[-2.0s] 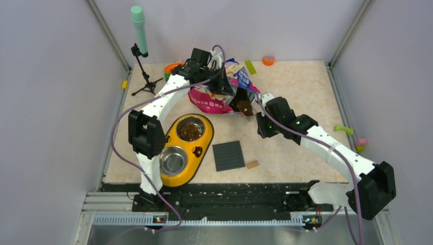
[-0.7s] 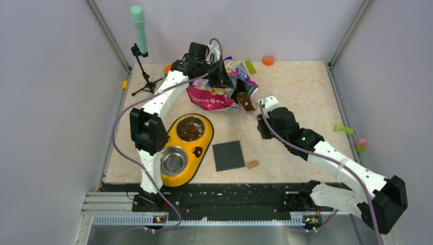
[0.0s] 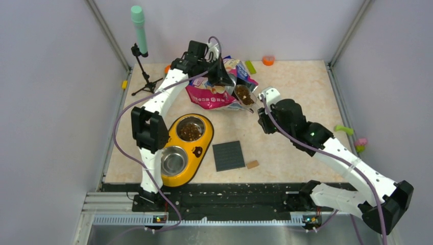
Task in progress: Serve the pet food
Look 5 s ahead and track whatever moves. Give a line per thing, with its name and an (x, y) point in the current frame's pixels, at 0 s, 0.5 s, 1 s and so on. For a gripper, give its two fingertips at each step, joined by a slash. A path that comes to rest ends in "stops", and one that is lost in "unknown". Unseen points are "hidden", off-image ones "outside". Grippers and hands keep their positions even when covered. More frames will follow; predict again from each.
clear plastic scoop: (251, 104) (239, 110) (214, 130) (193, 147) (181, 156) (178, 158) stops
portion of brown kibble: (244, 95) (231, 104) (206, 126) (186, 146) (178, 155) (176, 158) (175, 161) stops
robot's left gripper: (233, 84)/(233, 84) (228, 80)/(228, 80) (222, 80)/(222, 80) (222, 81)/(222, 81) (220, 84)/(220, 84) stops
robot's right gripper: (260, 120)/(265, 117) (252, 125)/(256, 121) (229, 143)/(232, 138) (210, 158)/(213, 153) (206, 164)/(208, 159) (208, 166)/(210, 161) (207, 165)/(209, 159) (207, 167)/(209, 161) stops

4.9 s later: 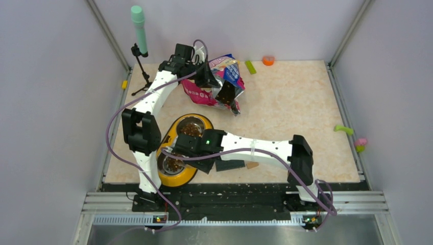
clear plastic scoop: (177, 158) (177, 159) (178, 160) (180, 160) (186, 158) (219, 136) (267, 118) (294, 117) stops
robot's left gripper: (219, 86)/(219, 86) (219, 86)/(219, 86) (219, 85)/(219, 85) (219, 86)/(219, 86) (219, 87)/(219, 87) (219, 85)/(219, 85) (218, 84)/(218, 84) (216, 90)/(216, 90) (214, 92)/(214, 92) (214, 93)/(214, 93) (202, 101)/(216, 100)
robot's right gripper: (206, 169)/(208, 163) (206, 170)/(208, 164) (206, 170)/(208, 165) (207, 170)/(209, 164) (211, 169)/(213, 164) (229, 155)/(234, 150) (283, 121)/(289, 122) (295, 120)/(300, 122) (286, 122)/(298, 126) (267, 95)/(284, 102) (241, 95)/(251, 106)

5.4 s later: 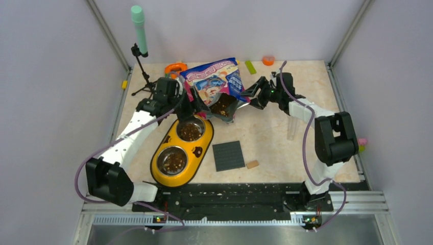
pink and blue pet food bag: (214, 87) (214, 87) (214, 87) (214, 87) (214, 87) (214, 87) (222, 87) (230, 91) (224, 96) stops
robot's left gripper: (197, 118)/(210, 110) (199, 122)/(205, 112) (203, 116)/(204, 104) (200, 122)/(201, 109) (206, 125)/(207, 112) (208, 118)/(208, 118) (206, 76)/(206, 76) (197, 64)/(197, 64) (195, 61)/(195, 61) (196, 61)/(196, 61) (198, 59)/(198, 59)
robot's right gripper: (241, 94)/(246, 102) (241, 95)/(244, 101) (242, 96)/(245, 102) (242, 97)/(245, 103) (241, 97)/(245, 104) (243, 101)/(243, 101) (261, 69)/(262, 69) (287, 54)/(287, 55) (253, 63)/(263, 61) (243, 91)/(253, 79) (252, 80)/(252, 79)

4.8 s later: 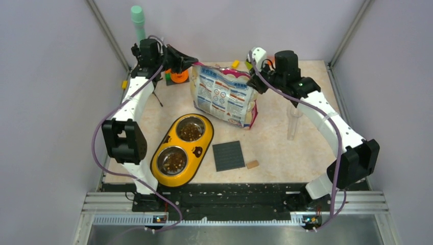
pink and blue pet food bag: (225, 95) (230, 95) (233, 95) (234, 97) (235, 99) (237, 101) (237, 101) (236, 100) (235, 100) (236, 101) (239, 100)
robot's left gripper: (197, 59)/(197, 59) (195, 67)/(198, 64) (207, 59)/(216, 67) (216, 60)/(222, 78) (221, 75)/(222, 78) (223, 80)/(223, 80) (223, 82)/(223, 82) (221, 82)/(221, 82) (217, 73)/(223, 85) (231, 74)/(236, 86) (238, 81)/(238, 81)
robot's right gripper: (248, 82)/(249, 82) (257, 79)/(257, 78) (258, 81)/(259, 80) (257, 84)/(258, 83) (259, 85)/(259, 84) (261, 86)/(267, 76) (239, 89)/(243, 73) (240, 81)/(240, 81) (241, 81)/(241, 81) (243, 82)/(243, 81) (249, 83)/(256, 71)

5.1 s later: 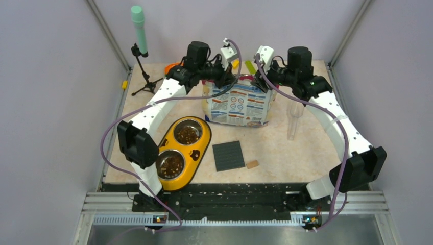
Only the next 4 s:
pink and blue pet food bag: (239, 100) (239, 99) (239, 99) (239, 98) (239, 96) (241, 93) (244, 91) stops
robot's left gripper: (237, 81)/(237, 81) (231, 74)/(238, 85) (229, 81)/(229, 81) (219, 78)/(219, 78) (218, 74)/(218, 74) (224, 68)/(224, 68) (208, 51)/(225, 55) (169, 70)/(190, 68) (162, 101)/(182, 92)
robot's right gripper: (252, 82)/(257, 72) (255, 79)/(259, 73) (261, 77)/(262, 76) (263, 78)/(264, 76) (270, 73)/(270, 73) (274, 65)/(275, 65) (279, 58)/(304, 46) (312, 59)/(340, 65) (316, 92)/(340, 104)

